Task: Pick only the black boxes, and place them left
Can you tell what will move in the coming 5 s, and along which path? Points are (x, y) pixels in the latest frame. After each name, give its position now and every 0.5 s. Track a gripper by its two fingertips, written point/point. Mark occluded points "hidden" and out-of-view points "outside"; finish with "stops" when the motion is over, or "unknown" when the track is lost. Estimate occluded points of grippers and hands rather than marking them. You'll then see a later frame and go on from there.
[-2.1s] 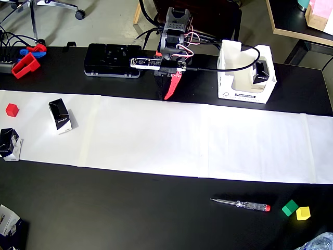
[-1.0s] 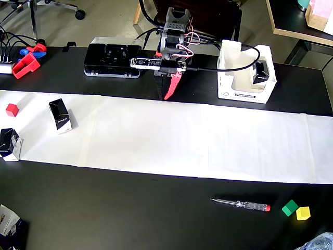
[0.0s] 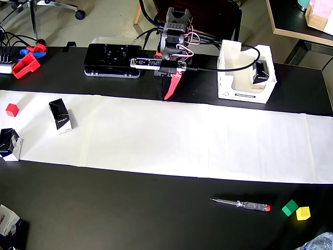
black and white box: (60, 116) (66, 116) (78, 115) (92, 115) (101, 116) (109, 117) (117, 118) (124, 118) (132, 119) (137, 119) (140, 120)
black and white box: (10, 144) (15, 144) (26, 144) (40, 143) (48, 144) (56, 146) (63, 148) (70, 148) (77, 148) (82, 149) (87, 149)
black and white box: hidden hidden hidden (4, 103) (8, 104) (14, 105) (19, 106) (24, 106) (30, 106) (35, 106) (39, 106)
red cube: (12, 110) (17, 109) (28, 109) (41, 108) (48, 109) (55, 110) (61, 111) (67, 112) (74, 112) (78, 112) (83, 112)
yellow cube: hidden hidden hidden hidden hidden hidden (1, 131) (4, 132) (10, 132) (14, 132) (18, 131)
gripper: (164, 100)/(164, 100) (164, 100)/(164, 100) (164, 100)/(164, 100) (164, 100)/(164, 100) (169, 100)/(169, 100) (177, 97)/(196, 96) (172, 107)/(201, 105) (144, 125)/(176, 119) (131, 124)/(161, 115) (124, 118)/(156, 110) (133, 128)/(155, 120)

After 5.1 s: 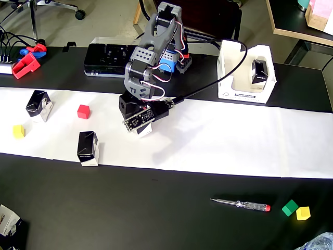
black and white box: (140, 120) (151, 116) (195, 95) (239, 74) (251, 68) (241, 74) (235, 77) stops
black and white box: (88, 148) (97, 149) (104, 150) (112, 150) (119, 151) (127, 152) (136, 153) (149, 154) (160, 155) (170, 155) (183, 155)
black and white box: (40, 106) (47, 106) (53, 106) (59, 107) (65, 108) (72, 108) (80, 109) (90, 110) (100, 111) (109, 111) (117, 111)
red cube: (84, 111) (92, 112) (98, 112) (105, 113) (111, 113) (118, 114) (127, 115) (138, 116) (148, 117) (157, 117) (165, 117)
yellow cube: (19, 131) (26, 132) (32, 132) (38, 133) (44, 134) (50, 134) (58, 135) (69, 137) (79, 137) (87, 137) (96, 138)
gripper: (132, 129)/(148, 124) (144, 123)/(156, 120) (197, 111)/(211, 109) (247, 87)/(260, 83) (241, 62)/(252, 60) (234, 58)/(263, 47) (212, 84)/(247, 75) (187, 113)/(227, 110) (162, 132)/(203, 131) (156, 149)/(195, 148) (173, 160)/(188, 159)

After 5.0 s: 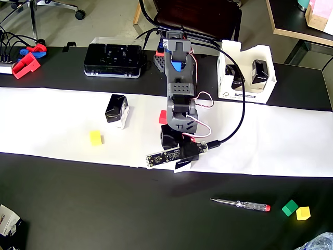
black and white box: (183, 155) (201, 133) (239, 101) (249, 68) (243, 62) (242, 65) stops
black and white box: (117, 111) (130, 111) (139, 111) (147, 111) (155, 112) (164, 113) (174, 114) (183, 115) (191, 116) (202, 111) (228, 84)
red cube: (165, 117) (177, 118) (186, 118) (194, 118) (202, 119) (211, 120) (221, 121) (229, 121) (237, 122) (245, 123) (254, 124)
yellow cube: (96, 138) (108, 139) (117, 138) (126, 138) (134, 139) (143, 140) (154, 141) (163, 142) (172, 143) (181, 144) (191, 145)
gripper: (173, 160)/(188, 159) (190, 139)/(203, 137) (228, 111)/(241, 109) (246, 71)/(257, 66) (242, 63)/(260, 49) (233, 79)/(265, 67) (180, 103)/(215, 103) (171, 111)/(205, 111) (180, 116)/(207, 114) (193, 119)/(202, 118) (215, 105)/(224, 103)

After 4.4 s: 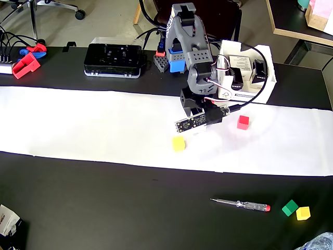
black and white box: (197, 116) (223, 89) (248, 62) (243, 54) (243, 57) stops
red cube: (243, 122) (252, 124) (261, 125) (269, 125) (275, 126) (278, 126) stops
yellow cube: (178, 144) (189, 145) (199, 146) (208, 147) (215, 147) (218, 147) stops
gripper: (190, 118)/(199, 117) (211, 111)/(220, 110) (242, 69)/(250, 66) (239, 56)/(246, 52) (245, 53)/(263, 33) (238, 73)/(245, 70) (176, 94)/(176, 94) (161, 115)/(161, 115) (153, 119)/(153, 119) (155, 118)/(155, 118) (164, 109)/(164, 109)

